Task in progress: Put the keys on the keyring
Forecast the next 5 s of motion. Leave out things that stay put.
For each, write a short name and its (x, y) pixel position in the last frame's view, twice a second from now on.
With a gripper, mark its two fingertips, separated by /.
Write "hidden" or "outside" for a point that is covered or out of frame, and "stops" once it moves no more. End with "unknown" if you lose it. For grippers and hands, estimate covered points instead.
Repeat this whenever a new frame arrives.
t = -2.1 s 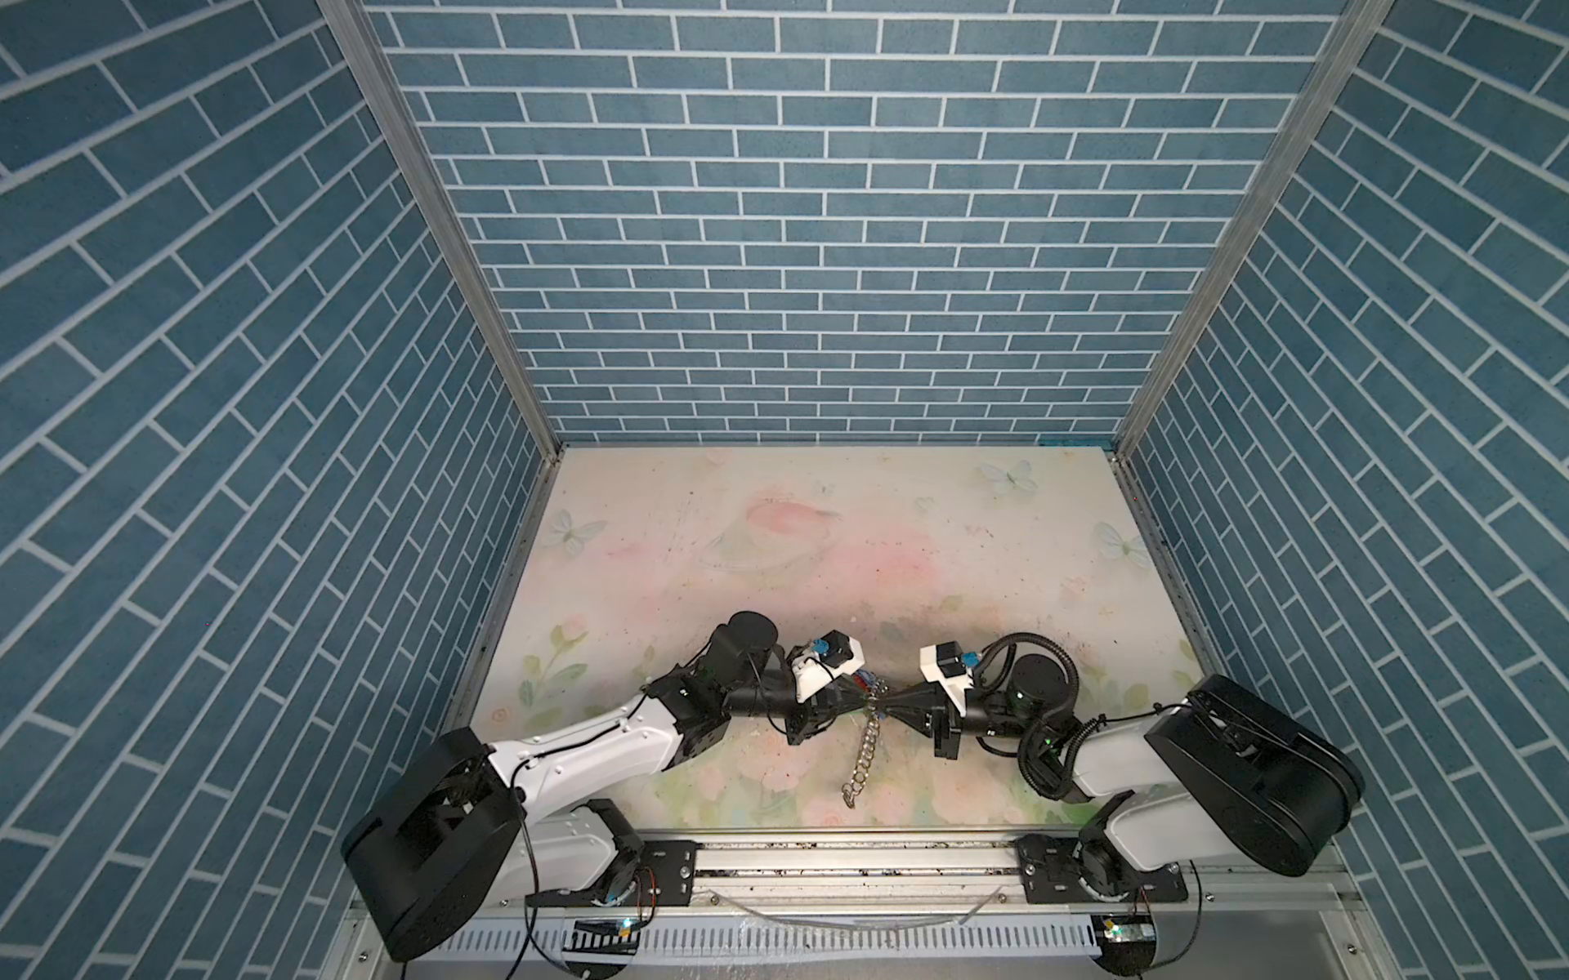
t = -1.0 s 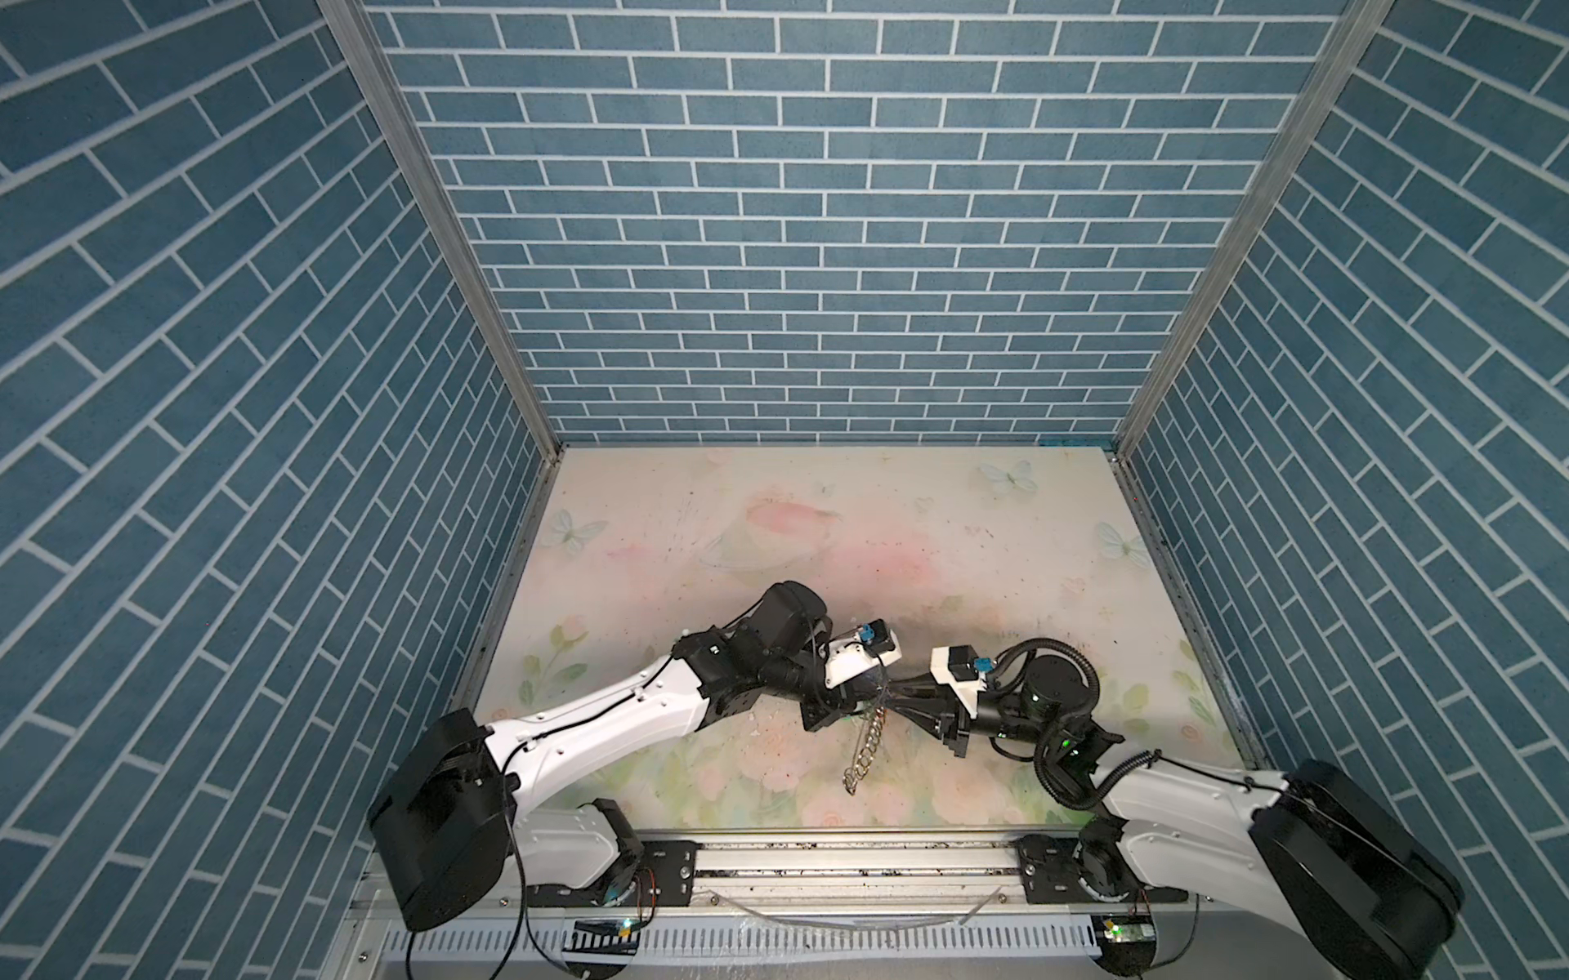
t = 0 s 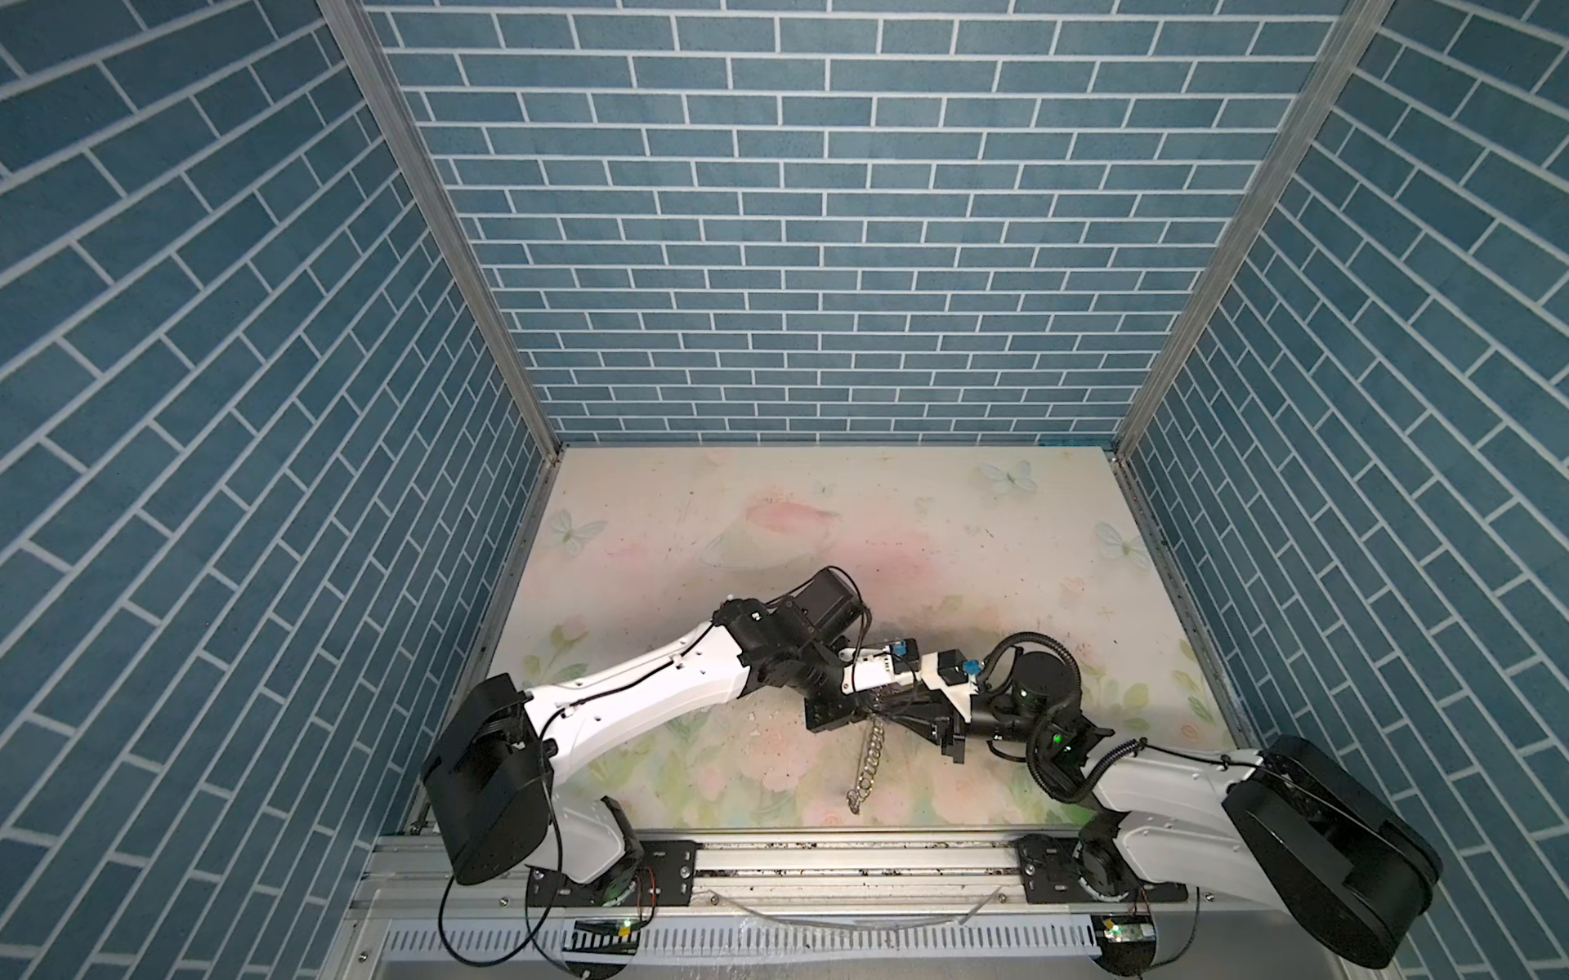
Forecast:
robot's left gripper: (870, 710)/(870, 711) (869, 713)/(869, 714) (871, 712)/(871, 712) (872, 708)/(872, 708) (873, 701)/(873, 701) (872, 695)/(874, 702) (856, 671)/(860, 685) (860, 676)/(863, 690) (871, 687)/(872, 694) stops

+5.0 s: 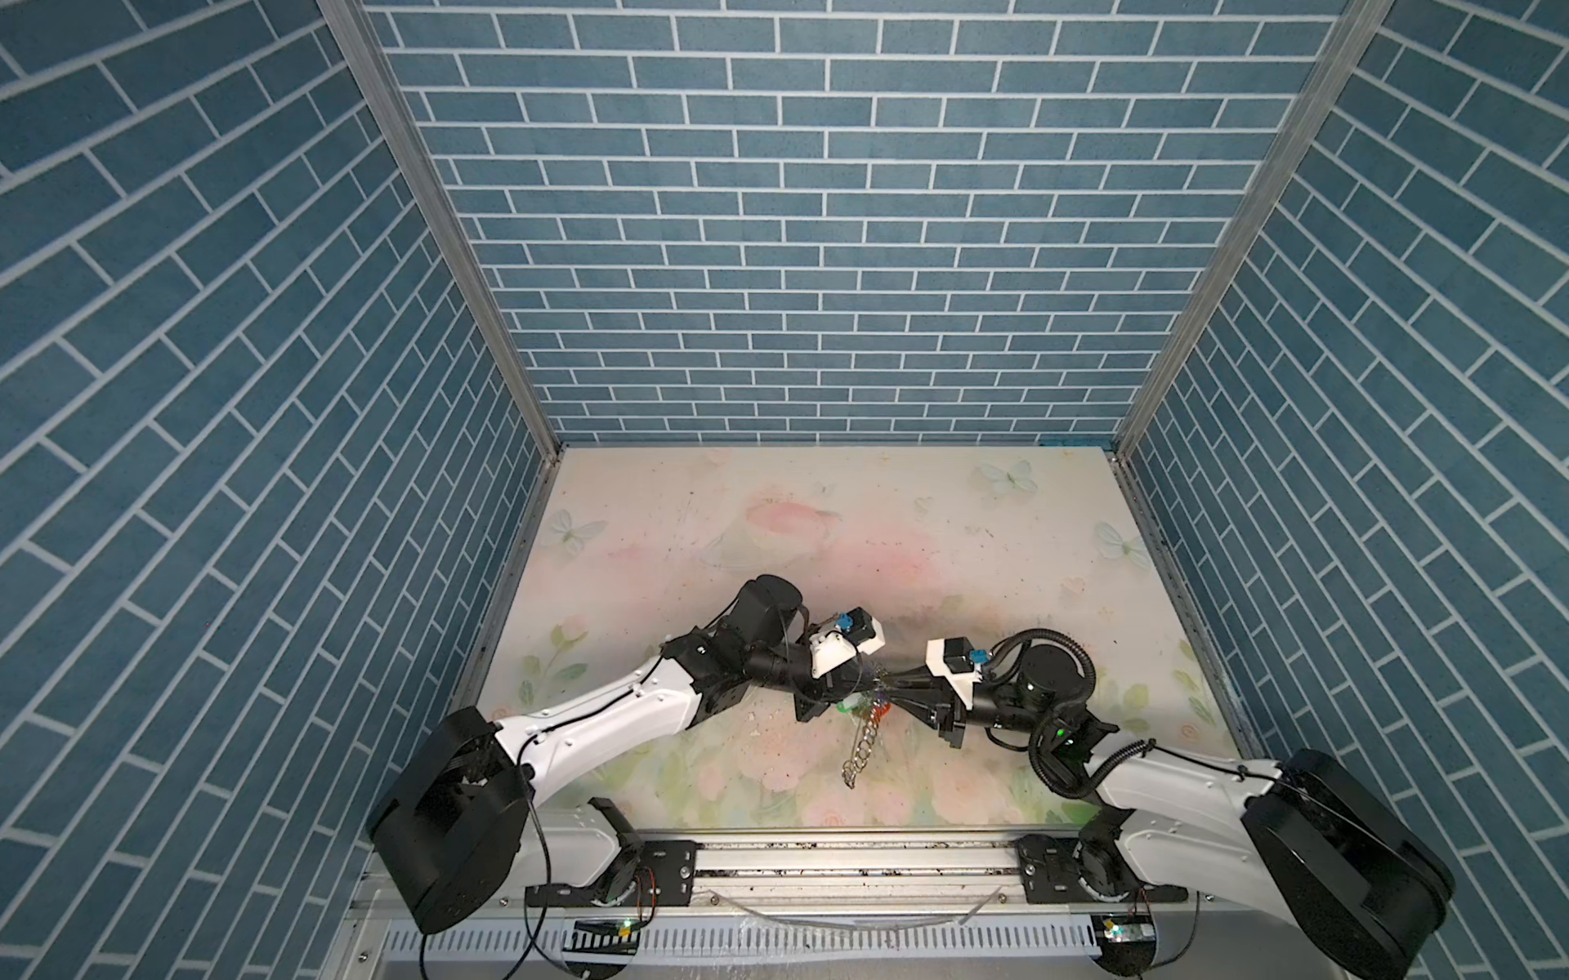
robot's left gripper: (874, 684)/(874, 685) (869, 703)/(869, 704) (866, 706)/(866, 707) (870, 704)/(870, 705) (873, 700)/(873, 701) (857, 689)/(859, 702) (868, 690)/(868, 694) (862, 679)/(864, 691) (859, 673)/(862, 692) (861, 675)/(865, 696) (862, 686)/(867, 717)

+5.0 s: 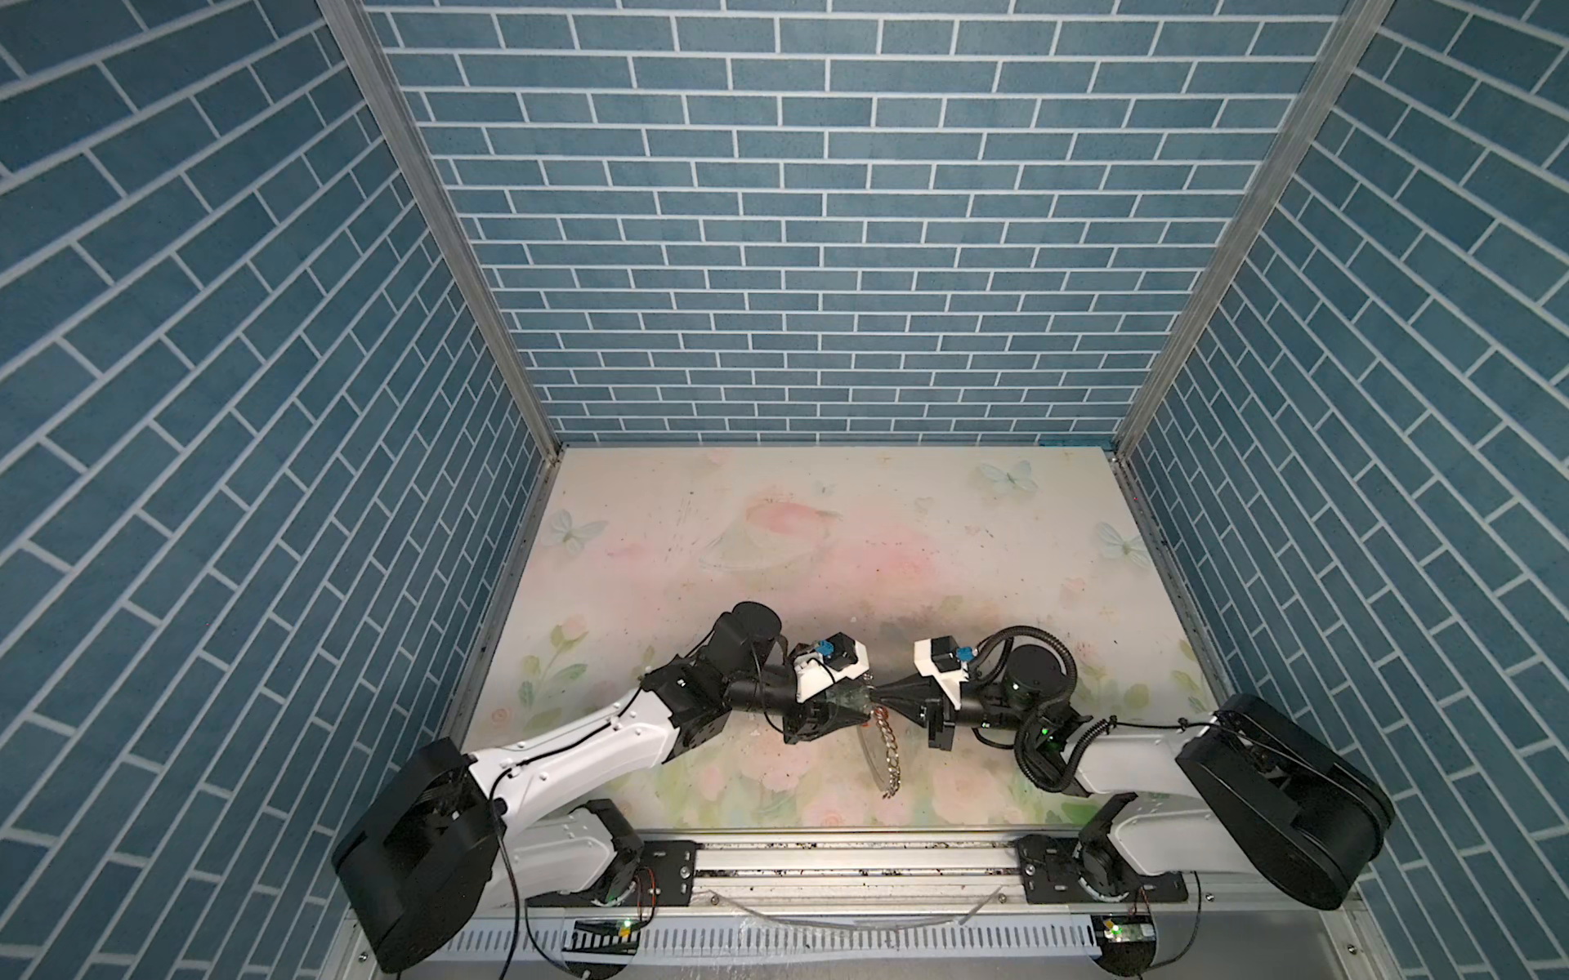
robot's left gripper: (862, 686)/(867, 717) (863, 685)/(866, 696) (851, 683)/(856, 713) (839, 665)/(849, 690) (849, 666)/(859, 693) (857, 675)/(864, 704) (854, 678)/(859, 694) (862, 687)/(863, 696) (862, 691)/(862, 692) (857, 702)/(857, 703) (864, 711)/(864, 711)

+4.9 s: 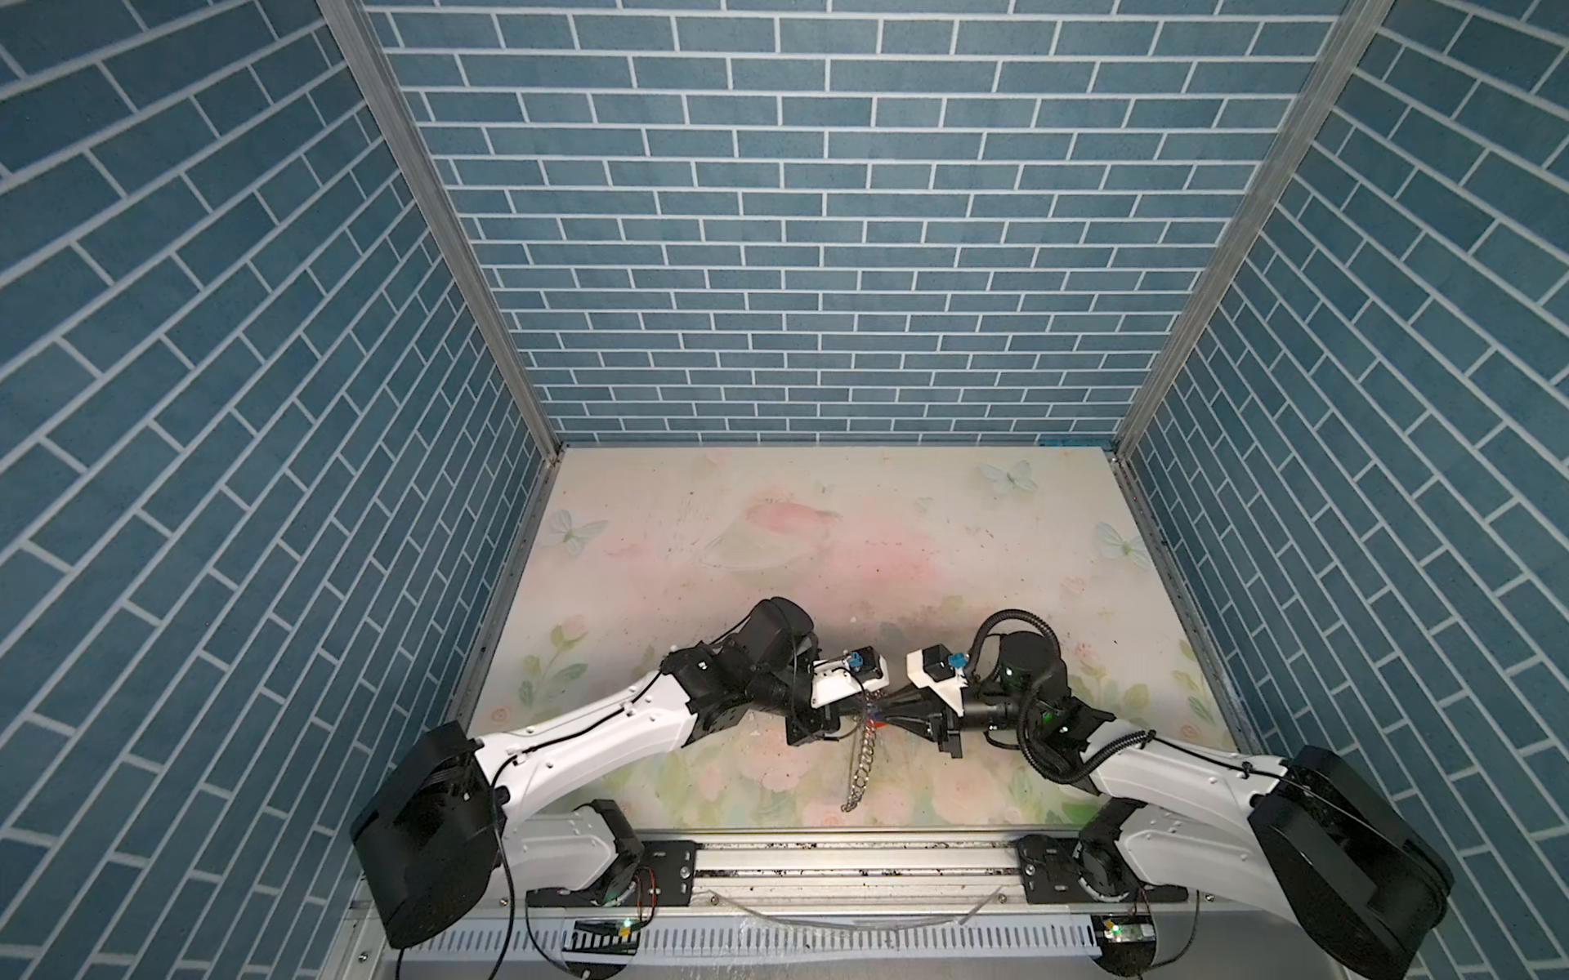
metal keyring holder with small rings: (860, 752) (863, 754) (858, 739) (849, 737) (846, 740) (847, 735) (839, 725) (826, 707) (823, 694) stops
key with red tag: (875, 723) hidden (880, 715) (876, 715) (871, 722) (869, 723) (861, 714) (849, 702) (839, 696) stops
key with green tag: hidden hidden (848, 710) (844, 706) (848, 712) (842, 710) (832, 699) (821, 684) (816, 669) stops
key with blue tag: hidden hidden hidden (870, 706) (870, 710) (867, 704) (855, 692) (838, 673) (828, 664) stops
robot's left gripper: (862, 709)/(863, 710) (865, 712)/(865, 713) (852, 681)/(856, 695) (848, 679)/(852, 694) (857, 694)/(858, 699) (857, 695)/(857, 695) (844, 677)/(844, 678) (825, 668)/(825, 669) (813, 647)/(814, 647) stops
robot's right gripper: (876, 714)/(876, 705) (874, 711)/(874, 710) (871, 694)/(871, 694) (868, 692)/(868, 692) (866, 696)/(866, 696) (866, 695)/(866, 695) (880, 672)/(883, 661) (908, 655)/(915, 646) (929, 642)/(938, 638) (920, 682)/(938, 679) (923, 689)/(940, 686)

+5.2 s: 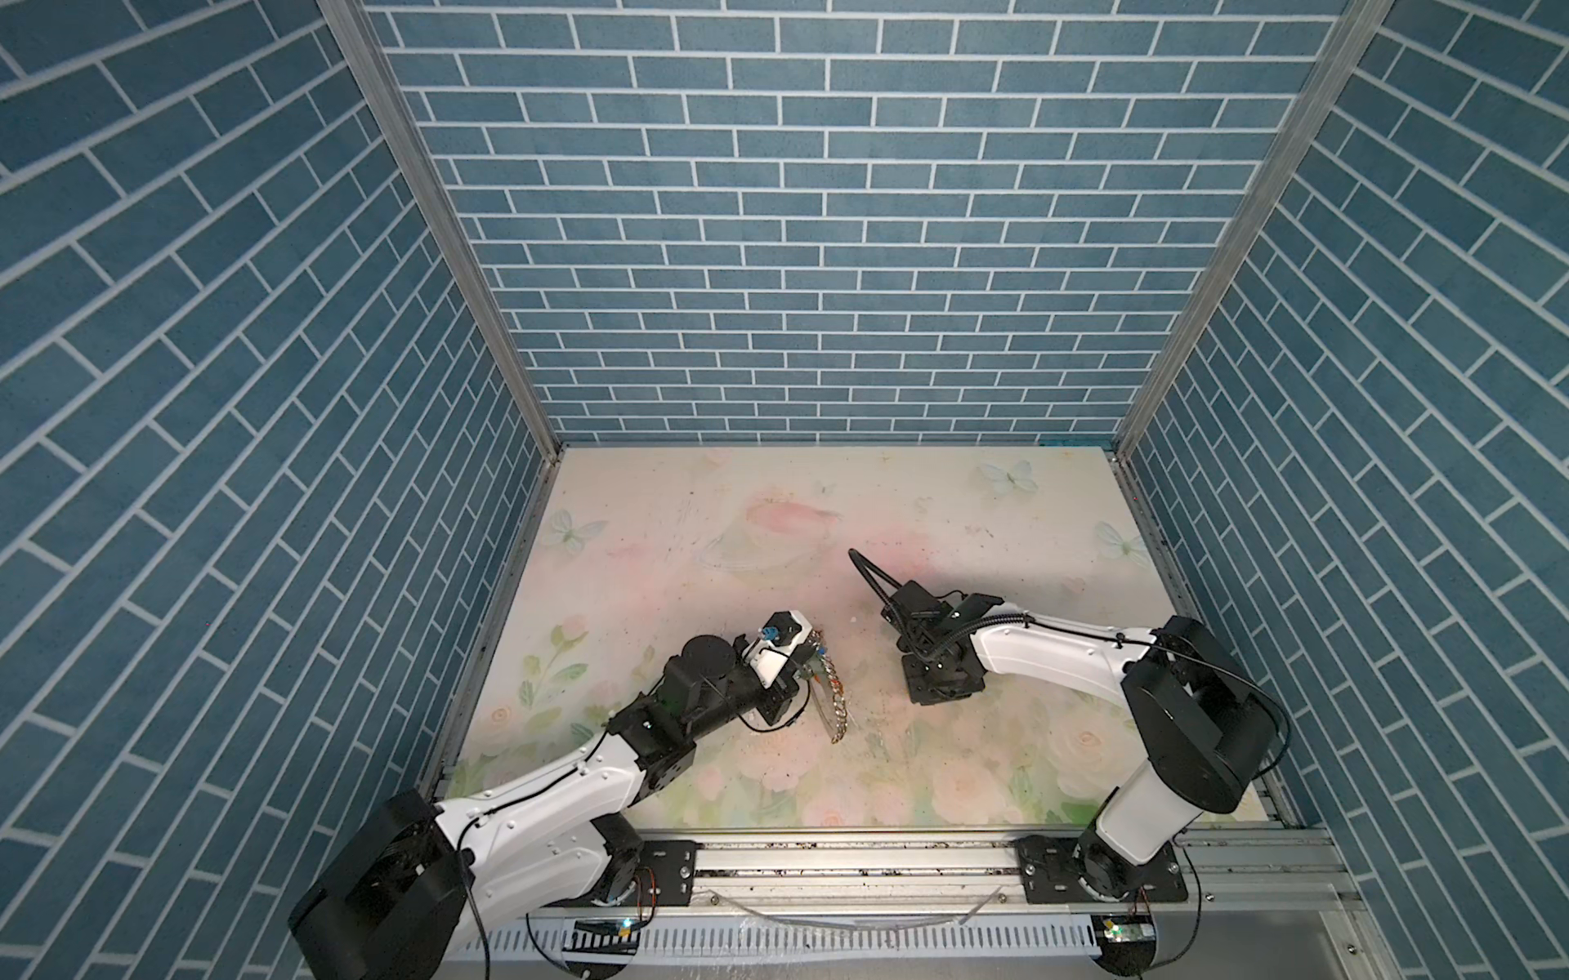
metal keyring holder with small rings: (826, 688) (827, 689) (829, 691) (829, 693) (829, 693) (829, 693) (836, 698) (847, 713) (856, 737) (855, 755) (854, 755)
key with red tag: (833, 693) (833, 693) (833, 694) (833, 696) (833, 696) (832, 694) (829, 693) (829, 699) (836, 713) (846, 723) (846, 723)
key with blue tag: (824, 664) (824, 664) (827, 667) (829, 671) (829, 671) (829, 670) (829, 671) (830, 679) (836, 692) (848, 705) (848, 703)
key with yellow tag: hidden hidden hidden hidden hidden (922, 661) (907, 669) (887, 683) (877, 699) (872, 715) (870, 726)
robot's left gripper: (813, 650)/(813, 650) (814, 651)/(814, 651) (815, 654)/(815, 654) (815, 655)/(815, 656) (815, 656)/(816, 656) (816, 657)/(816, 658) (819, 653)/(819, 654) (831, 669)/(831, 670) (840, 699)/(840, 700) (850, 719)/(850, 720) (851, 721)/(851, 721)
robot's right gripper: (925, 692)/(941, 689) (933, 687)/(942, 685) (946, 681)/(953, 680) (941, 677)/(947, 676) (943, 678)/(944, 678) (935, 650)/(935, 650) (908, 654)/(908, 654) (892, 662)/(892, 662) (878, 684)/(878, 684) (872, 708)/(872, 708) (866, 720)/(866, 719)

